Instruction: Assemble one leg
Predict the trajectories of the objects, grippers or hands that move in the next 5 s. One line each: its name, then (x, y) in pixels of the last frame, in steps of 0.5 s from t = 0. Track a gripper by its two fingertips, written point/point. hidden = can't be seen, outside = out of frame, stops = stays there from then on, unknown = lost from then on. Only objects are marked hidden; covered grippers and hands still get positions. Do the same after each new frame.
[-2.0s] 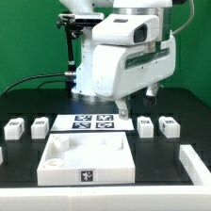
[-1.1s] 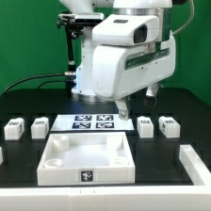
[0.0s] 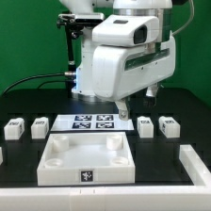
white square tabletop: (87, 158) (87, 158) (87, 158) (87, 158) (87, 158) (87, 158) (88, 158) (89, 158) (106, 161) (131, 167) (145, 169)
gripper: (128, 118)/(148, 107) (107, 127)/(114, 117) (102, 129)/(107, 117) (96, 135)/(93, 125) (95, 148)/(93, 136) (94, 147)/(93, 138) (93, 143)/(93, 142) (93, 143)/(93, 142) (111, 145)/(111, 144) (130, 152)/(130, 151) (145, 154)/(145, 152)

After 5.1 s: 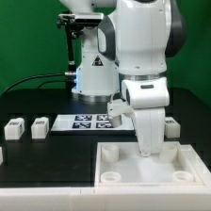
gripper: (145, 154)/(145, 152) (144, 160)/(140, 147) (143, 161)/(139, 146) (147, 140)/(145, 128) (145, 134)/(146, 123) (135, 131)/(156, 123) (159, 127)/(190, 124) (165, 127)/(194, 123) (164, 125)/(193, 122) (163, 127)/(192, 124) (160, 124)/(188, 122)

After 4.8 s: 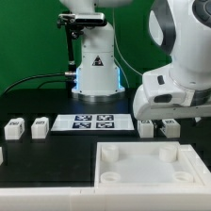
white table leg with tags: (169, 127) (169, 127) (169, 127) (169, 127) (170, 127) (170, 124) (169, 111) (169, 108) (167, 105) (167, 109) (172, 112)
gripper: (162, 127)/(191, 124) (162, 128)/(189, 126) (160, 130)/(187, 128) (159, 131)/(186, 129) (165, 131)/(181, 130) (167, 131)/(179, 130) (165, 114)/(178, 114) (165, 108)/(177, 108) (163, 108)/(177, 106) (161, 106)/(175, 104) (165, 108)/(181, 105)

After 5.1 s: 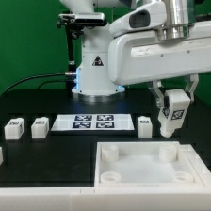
white table leg with tags: (174, 112) (176, 118) (180, 127) (189, 139) (193, 147) (191, 150) (190, 150) (188, 151) (188, 154) (190, 155) (190, 155)
gripper: (167, 107)/(183, 104) (170, 112)/(186, 109) (170, 116)/(187, 114) (184, 135)/(201, 132) (185, 140)/(203, 136) (184, 141)/(201, 138) (181, 140)/(199, 137) (178, 142)/(195, 139) (179, 146)/(196, 144) (176, 147)/(199, 144) (163, 149)/(201, 144)

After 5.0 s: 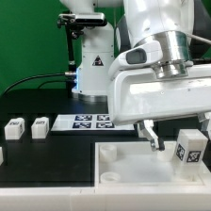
white table leg with tags: (190, 155) (190, 155) (190, 155) (188, 154) (190, 155) (190, 155) (185, 154) (185, 154) (186, 154) (187, 155) (188, 155)
gripper: (163, 149)/(201, 144) (167, 146)/(205, 139) (168, 142)/(206, 132) (152, 140)/(191, 131) (161, 145)/(202, 137) (167, 150)/(206, 141) (178, 147)/(196, 144) (176, 145)/(196, 147) (176, 143)/(191, 150) (172, 140)/(199, 154) (165, 143)/(209, 150)

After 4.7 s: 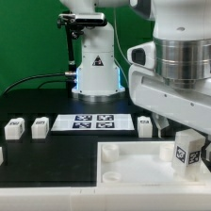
gripper: (169, 140)/(205, 155) (166, 145)/(209, 147) (169, 150)/(209, 142) (178, 148)/(196, 145) (177, 145)/(197, 147) (182, 143)/(197, 150) (174, 141)/(205, 153) (167, 147)/outside (171, 153)/(206, 141) (178, 150)/(199, 143) (179, 148)/(197, 144)

